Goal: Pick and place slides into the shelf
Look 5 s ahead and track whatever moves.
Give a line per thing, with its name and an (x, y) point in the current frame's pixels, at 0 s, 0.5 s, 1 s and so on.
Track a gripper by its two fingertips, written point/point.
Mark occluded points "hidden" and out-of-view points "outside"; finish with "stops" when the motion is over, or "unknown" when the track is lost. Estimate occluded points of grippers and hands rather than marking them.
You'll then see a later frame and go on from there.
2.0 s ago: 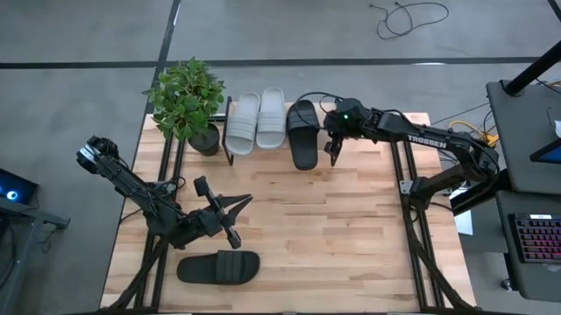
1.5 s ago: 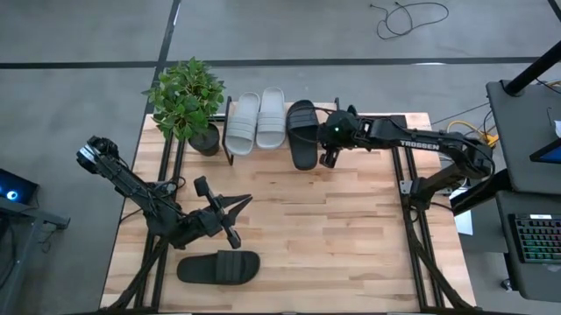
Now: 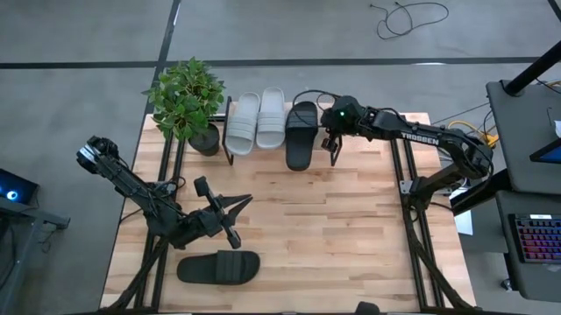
black slide sandal: (301, 136) (299, 135) (298, 134) (297, 133) (297, 133) (297, 133) (297, 133) (296, 131) (296, 131) (296, 127) (297, 124)
robot's right gripper: (322, 124)/(322, 124) (316, 124)/(316, 124) (313, 119)/(313, 119) (313, 122)/(313, 122) (323, 120)/(323, 120) (316, 139)/(316, 130) (302, 131)/(302, 123) (300, 122)/(300, 115) (300, 119)/(300, 118) (299, 113)/(299, 113) (300, 111)/(300, 111)

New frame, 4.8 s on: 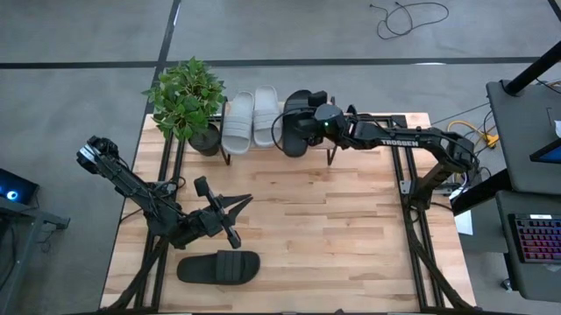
robot's left gripper: (251, 195)/(252, 195) (251, 195)/(252, 195) (251, 195)/(251, 195) (251, 195)/(252, 195) (251, 195)/(252, 195) (248, 190)/(249, 191) (235, 192)/(235, 193) (249, 258)/(249, 259) (244, 259)/(244, 260) (238, 265)/(239, 266) (225, 270)/(230, 276)
robot's right gripper: (300, 111)/(300, 111) (298, 112)/(298, 112) (297, 114)/(297, 114) (298, 117)/(299, 112) (300, 123)/(300, 113) (300, 166)/(297, 157) (313, 191)/(311, 183) (315, 201)/(314, 192) (319, 216)/(317, 207) (319, 218)/(317, 208) (321, 225)/(319, 216)

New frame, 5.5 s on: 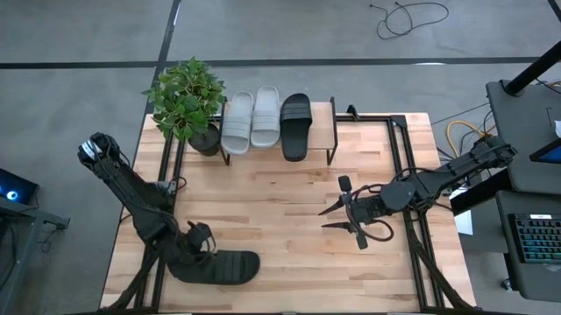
black slide sandal: (219, 268) (219, 268) (224, 270) (226, 267) (238, 251) (266, 235) (276, 210) (284, 187) (287, 175) (287, 168) (287, 167)
robot's left gripper: (207, 260)/(214, 266) (214, 261)/(221, 267) (223, 262)/(229, 268) (232, 261)/(236, 265) (247, 249)/(247, 249) (266, 240)/(267, 240) (271, 214)/(271, 214) (281, 193)/(281, 193) (285, 180)/(285, 180) stops
robot's right gripper: (321, 225)/(319, 216) (321, 225)/(319, 216) (321, 225)/(319, 216) (321, 225)/(319, 216) (320, 206)/(320, 198) (326, 206)/(327, 197) (335, 210)/(336, 201) (333, 202)/(336, 193) (325, 182)/(333, 165) (325, 177)/(333, 159) (330, 190)/(335, 170)

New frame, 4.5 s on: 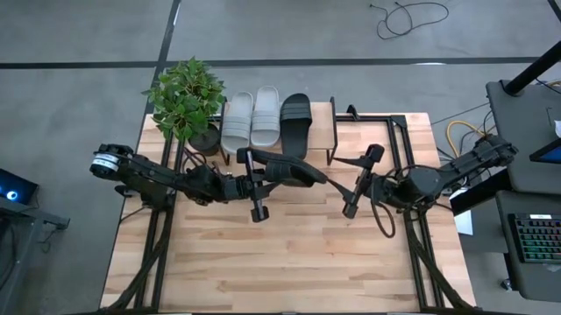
black slide sandal: (287, 168) (287, 167) (287, 168) (288, 170) (288, 169) (288, 169) (298, 165) (309, 160) (323, 149) (320, 132) (319, 118)
robot's left gripper: (284, 177)/(284, 177) (282, 178)/(282, 178) (282, 182)/(282, 182) (282, 180)/(282, 180) (282, 180)/(282, 180) (284, 180)/(284, 180) (285, 180)/(285, 182) (286, 167)/(290, 185) (289, 174)/(295, 189) (299, 171)/(303, 180) (298, 169)/(299, 175)
robot's right gripper: (325, 177)/(333, 159) (330, 190)/(335, 170) (326, 186)/(329, 165) (319, 188)/(319, 167) (319, 182)/(320, 163) (306, 174)/(308, 164) (308, 166)/(308, 163) (327, 153)/(327, 150) (337, 137)/(337, 134) (328, 122)/(328, 120) (330, 100)/(330, 98)

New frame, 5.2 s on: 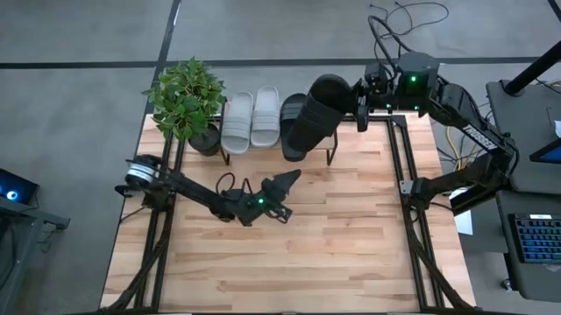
black slide sandal: (319, 113) (317, 116) (319, 114) (318, 115) (319, 112) (317, 110) (311, 110) (314, 116) (316, 119) (315, 117) (322, 127)
robot's left gripper: (300, 169)/(300, 171) (303, 160)/(302, 160) (303, 147)/(302, 148) (303, 144)/(303, 144) (302, 141)/(302, 141) (300, 140)/(301, 141) (296, 138)/(297, 139) (307, 144)/(308, 146) (311, 145)/(313, 147) (309, 144)/(311, 146) (311, 153)/(313, 155)
robot's right gripper: (330, 98)/(331, 96) (329, 101)/(330, 99) (330, 101)/(331, 99) (331, 101)/(331, 99) (330, 100)/(330, 99) (331, 100)/(332, 96) (355, 80)/(363, 69) (365, 99)/(373, 88) (364, 115)/(370, 103) (352, 143)/(355, 127) (347, 173)/(349, 163)

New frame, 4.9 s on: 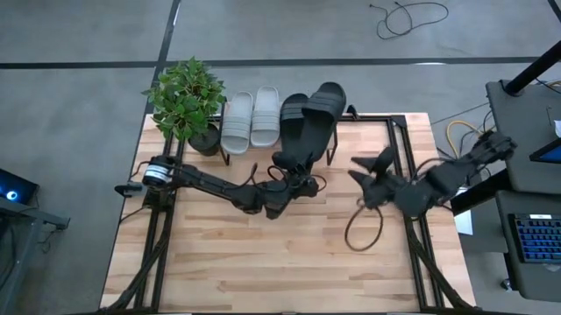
black slide sandal: (320, 124) (332, 136) (331, 134) (328, 128) (316, 123) (315, 123) (313, 123) (312, 123) (312, 122) (321, 117) (330, 111)
robot's left gripper: (311, 151)/(312, 153) (317, 163)/(319, 165) (317, 163)/(318, 165) (316, 158)/(317, 160) (308, 155)/(309, 157) (307, 155)/(308, 156) (306, 155)/(307, 157) (305, 156)/(306, 157) (306, 156)/(307, 158) (301, 152)/(309, 162) (295, 162)/(303, 174)
robot's right gripper: (349, 169)/(351, 158) (340, 170)/(341, 160) (349, 153)/(355, 141) (338, 140)/(344, 127) (321, 130)/(325, 117) (314, 126)/(316, 112) (319, 111)/(322, 98) (316, 109)/(317, 103) (318, 105)/(318, 105) (324, 99)/(324, 99) (336, 95)/(336, 95)

